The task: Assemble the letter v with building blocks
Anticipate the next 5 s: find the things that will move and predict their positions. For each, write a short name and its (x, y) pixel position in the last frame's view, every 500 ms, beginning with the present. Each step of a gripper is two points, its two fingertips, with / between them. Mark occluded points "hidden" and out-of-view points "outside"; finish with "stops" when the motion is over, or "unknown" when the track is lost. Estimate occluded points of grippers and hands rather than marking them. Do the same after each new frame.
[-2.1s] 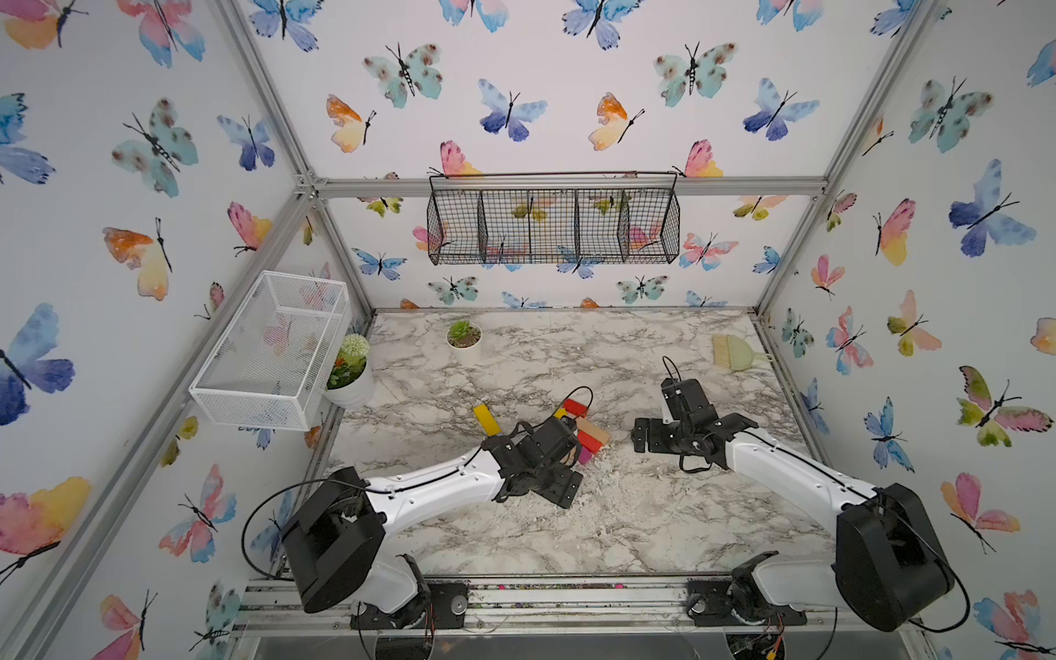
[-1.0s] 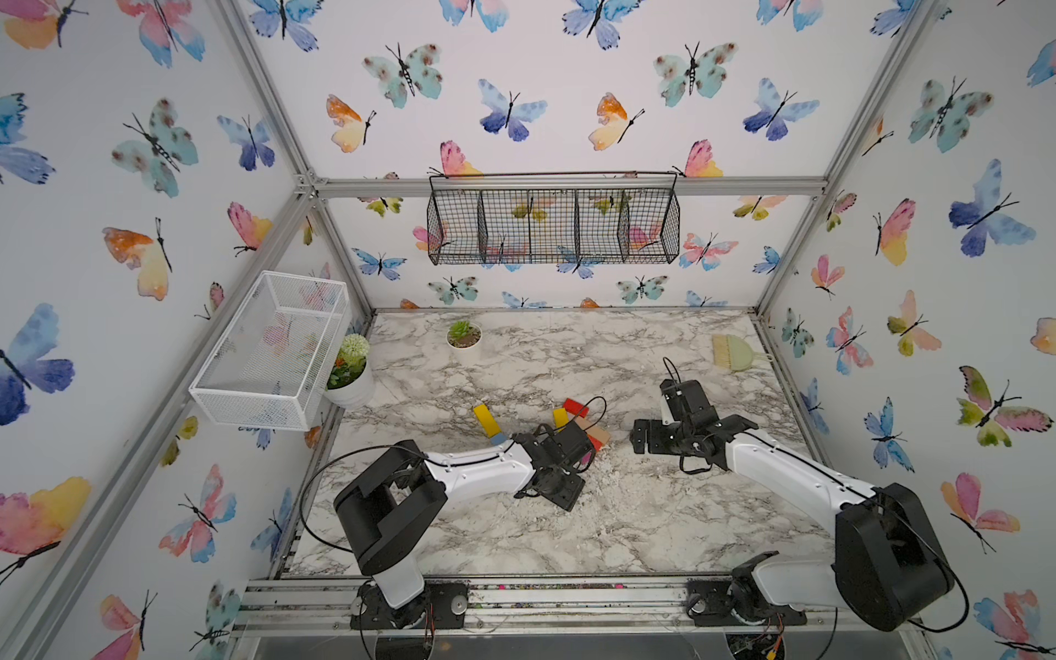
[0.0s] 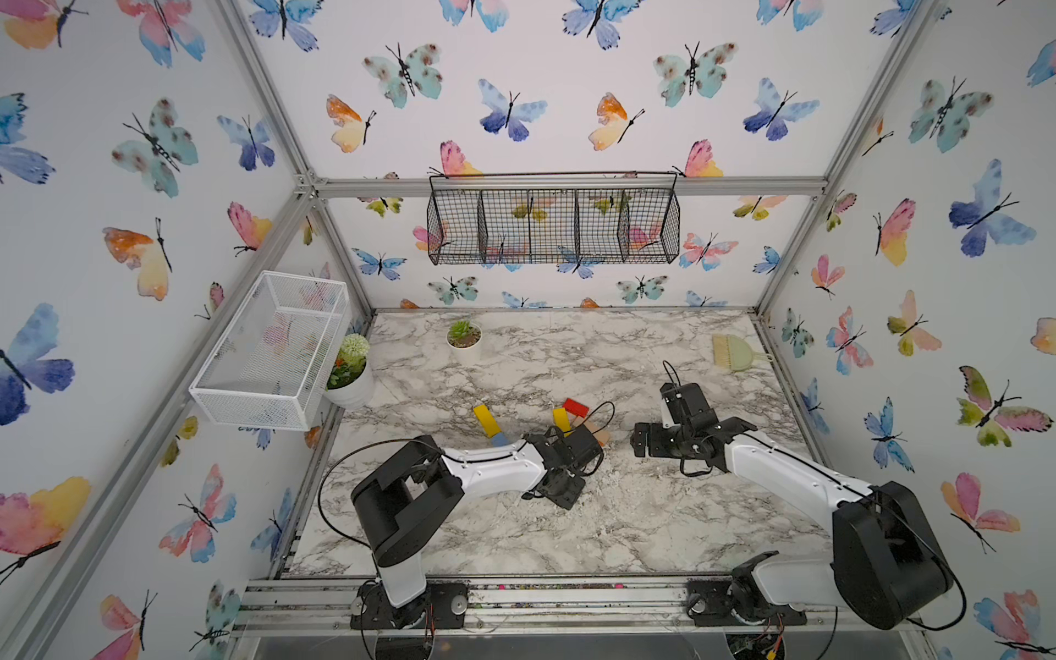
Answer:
robot's left gripper: (557, 488)/(568, 495) (554, 476)/(565, 483) (541, 451)/(552, 457) (537, 442)/(547, 448) (529, 436)/(540, 441) (527, 439)/(537, 444) (525, 439)/(538, 445) (520, 435)/(542, 446) (502, 387)/(542, 397) (456, 389)/(503, 390) (429, 398)/(476, 390)
robot's right gripper: (632, 441)/(671, 443) (632, 442)/(671, 445) (630, 441)/(668, 443) (628, 441)/(666, 443) (626, 440)/(664, 442) (626, 440)/(663, 442) (626, 442)/(663, 444) (626, 442)/(663, 444) (601, 405)/(636, 405) (533, 412)/(564, 402) (512, 426)/(541, 415)

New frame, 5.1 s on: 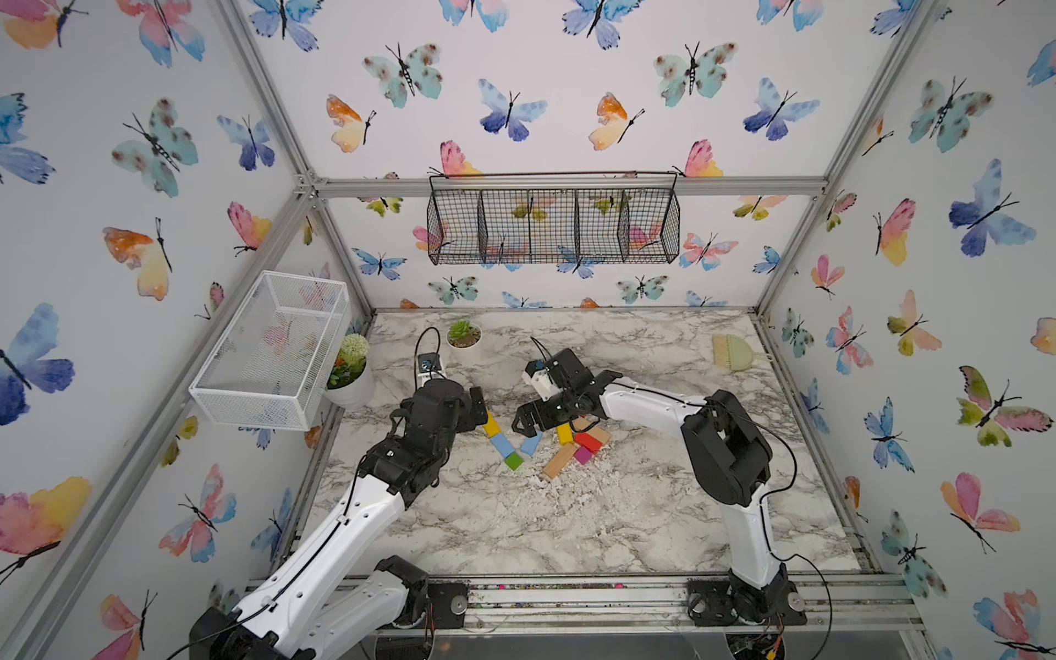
robot's right gripper: (512, 429)/(541, 418) (508, 439)/(537, 427) (510, 444)/(539, 432) (509, 444)/(539, 431) (507, 444)/(536, 431) (506, 446)/(535, 432) (506, 450)/(536, 436) (506, 452)/(535, 437) (506, 453)/(535, 438) (505, 455)/(534, 439) (521, 441)/(554, 424)

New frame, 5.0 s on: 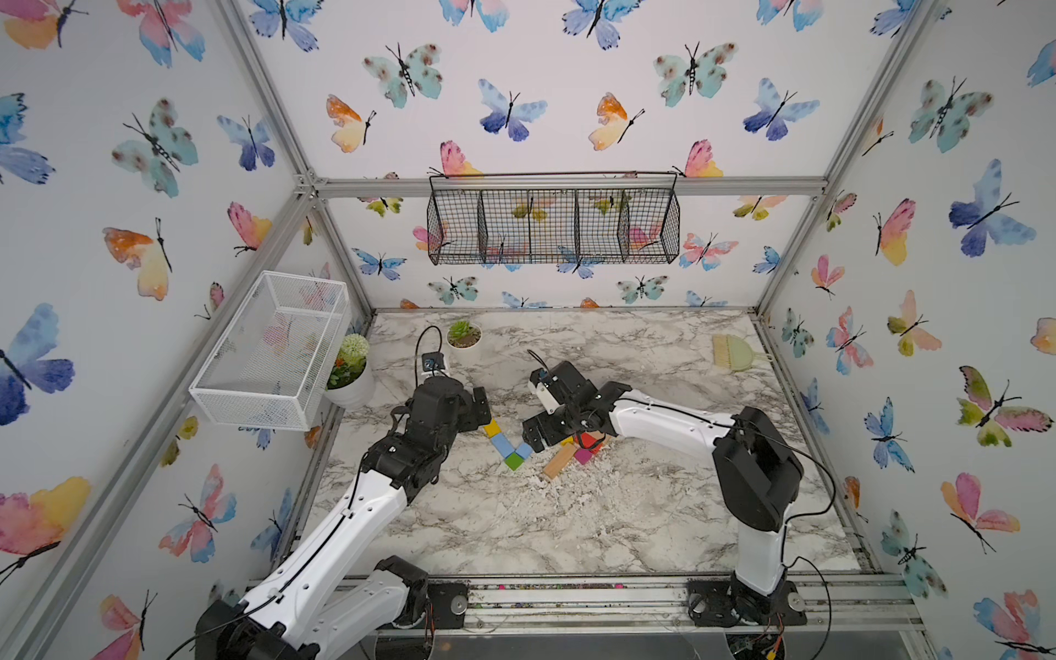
long yellow block: (563, 426) (563, 426) (563, 426) (563, 426) (562, 426) (559, 427) (553, 427) (552, 426) (551, 425) (551, 419) (547, 410)
robot's left gripper: (435, 398)/(481, 391) (485, 384)/(527, 384) (530, 401)/(568, 408) (535, 414)/(568, 421) (540, 413)/(571, 420) (542, 420)/(565, 425) (546, 419)/(558, 422) (544, 419)/(559, 423) (546, 419)/(558, 422) (548, 415)/(559, 417) (542, 400)/(553, 403)
robot's right gripper: (523, 439)/(556, 422) (587, 442)/(624, 436) (611, 432)/(648, 433) stops

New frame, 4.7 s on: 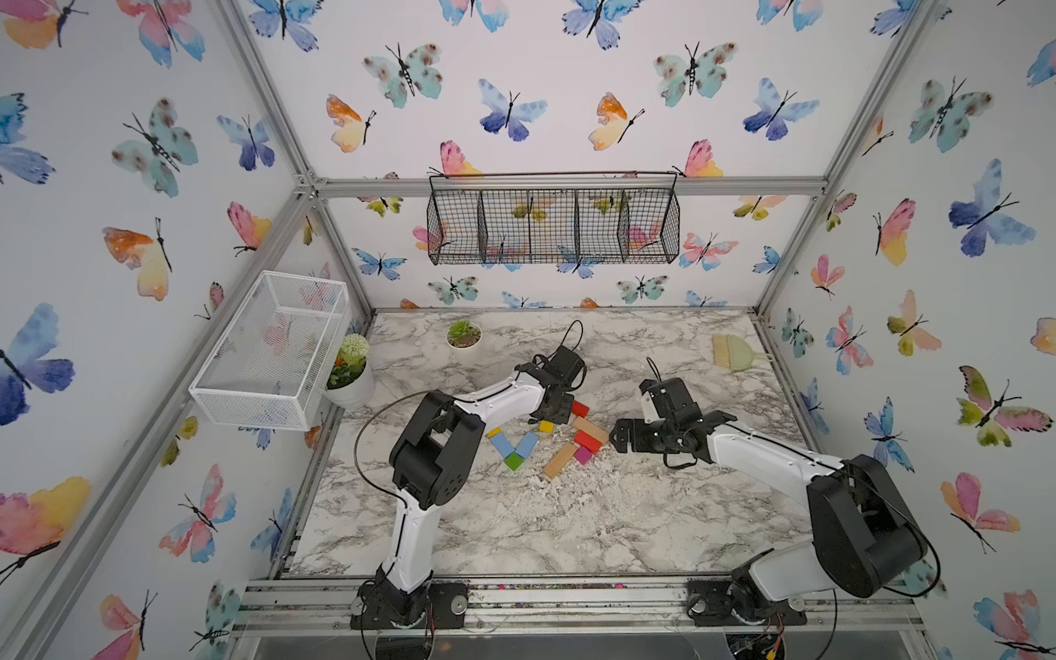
robot's left gripper: (545, 409)/(556, 412) (540, 398)/(551, 402) (533, 397)/(544, 401) (532, 404)/(543, 408) (534, 406)/(545, 409) (534, 412)/(544, 415) (536, 413)/(547, 417) (536, 415)/(546, 418) (530, 413)/(550, 419) (519, 366)/(550, 372) (467, 355)/(511, 357)
robot's right gripper: (610, 438)/(646, 440) (610, 439)/(646, 440) (610, 439)/(646, 441) (610, 439)/(646, 441) (610, 439)/(646, 441) (610, 439)/(646, 441) (610, 439)/(646, 441) (610, 440)/(646, 441) (610, 440)/(646, 441) (602, 421)/(640, 418) (578, 432)/(615, 422)

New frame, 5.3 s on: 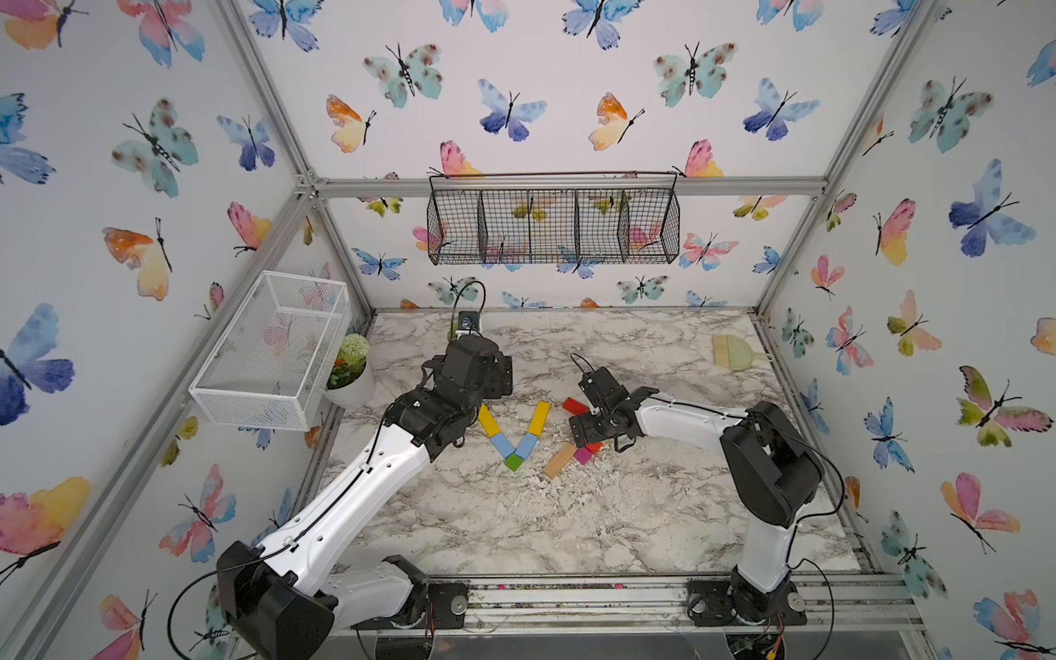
red block: (587, 441) (587, 441) (589, 441) (595, 445) (607, 448) (616, 451) stops
robot's right gripper: (574, 434)/(611, 423) (567, 437)/(603, 424) (567, 435)/(603, 423) (577, 436)/(614, 425) (592, 440)/(629, 430) (605, 448)/(643, 438) (589, 435)/(626, 421) (585, 436)/(610, 425) (588, 435)/(601, 428) stops

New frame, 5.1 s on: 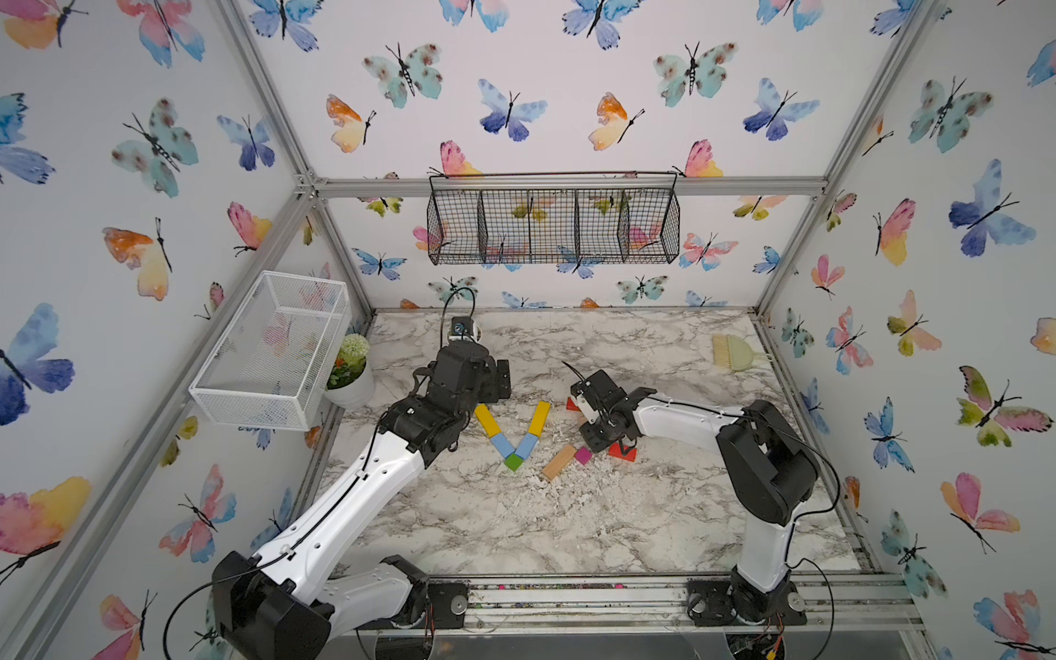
robot's right gripper: (588, 440)/(598, 433) (578, 458)/(587, 450) (580, 453)/(589, 446) (583, 441)/(592, 434) (581, 437)/(591, 430) (578, 439)/(591, 430) (577, 437)/(598, 422) (589, 406)/(615, 392) (593, 413)/(618, 398) stops

